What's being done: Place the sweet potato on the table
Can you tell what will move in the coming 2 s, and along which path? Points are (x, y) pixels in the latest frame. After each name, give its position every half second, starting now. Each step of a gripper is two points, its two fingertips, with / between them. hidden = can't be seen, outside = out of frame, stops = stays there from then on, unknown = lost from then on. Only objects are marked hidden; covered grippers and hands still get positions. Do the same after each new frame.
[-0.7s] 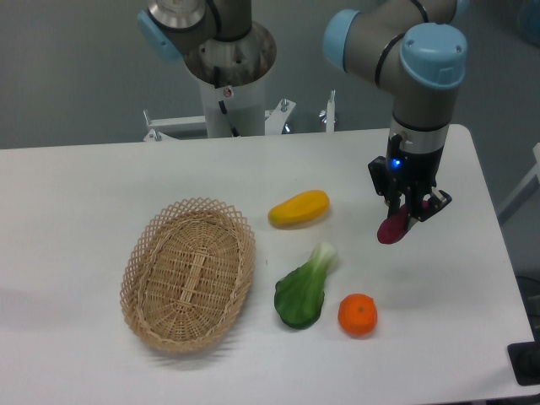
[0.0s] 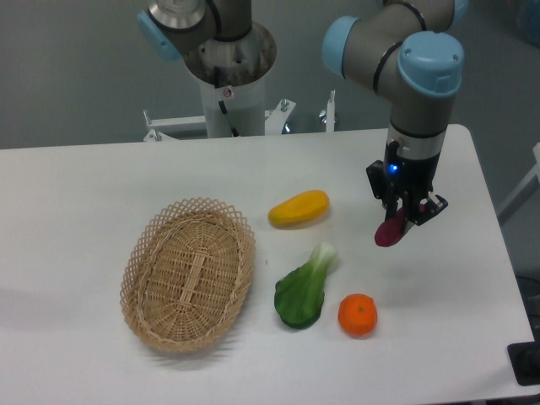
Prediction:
purple sweet potato: (394, 227) (390, 236) (386, 244) (389, 255) (394, 261)
gripper: (404, 228)/(392, 220) (407, 255)/(396, 247) (396, 247)/(386, 239) (407, 254)/(376, 227) (446, 253)/(402, 233)

